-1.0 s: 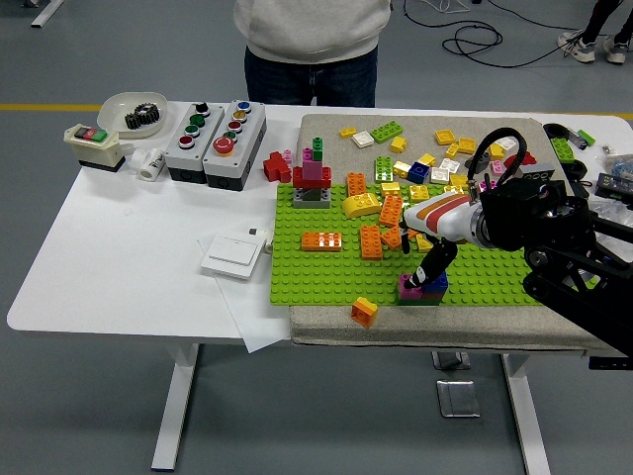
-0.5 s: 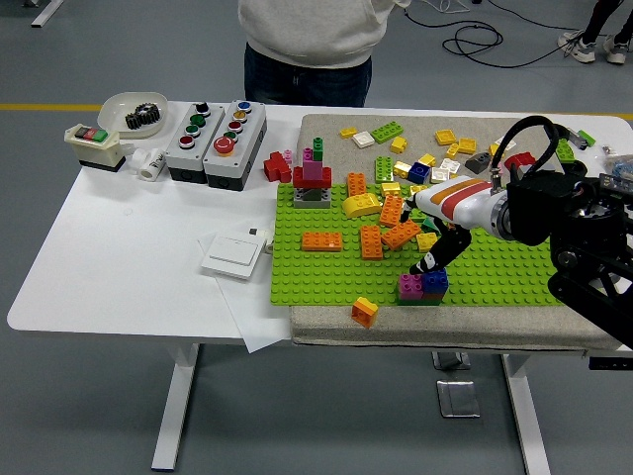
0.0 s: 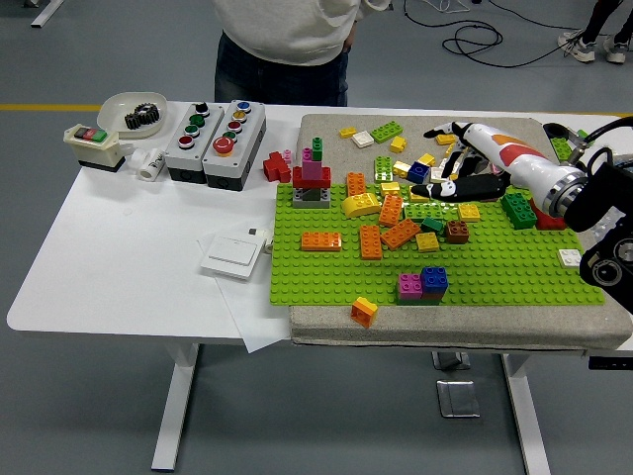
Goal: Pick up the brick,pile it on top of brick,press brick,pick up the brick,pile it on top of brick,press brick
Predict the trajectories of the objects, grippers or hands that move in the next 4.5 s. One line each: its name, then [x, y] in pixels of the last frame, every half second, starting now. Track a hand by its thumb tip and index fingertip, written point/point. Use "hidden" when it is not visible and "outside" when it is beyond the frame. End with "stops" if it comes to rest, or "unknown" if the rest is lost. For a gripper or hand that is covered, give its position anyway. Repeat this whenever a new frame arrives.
white five-fingered robot hand: [413, 190]/[425, 136] [477, 115]/[493, 91] [516, 101]/[530, 77] [503, 112]/[513, 86] [496, 123]/[506, 93] [496, 139]/[512, 103] [494, 168]/[514, 122] [487, 219]/[501, 170] [484, 247]/[496, 207] [480, 253]/[492, 215]

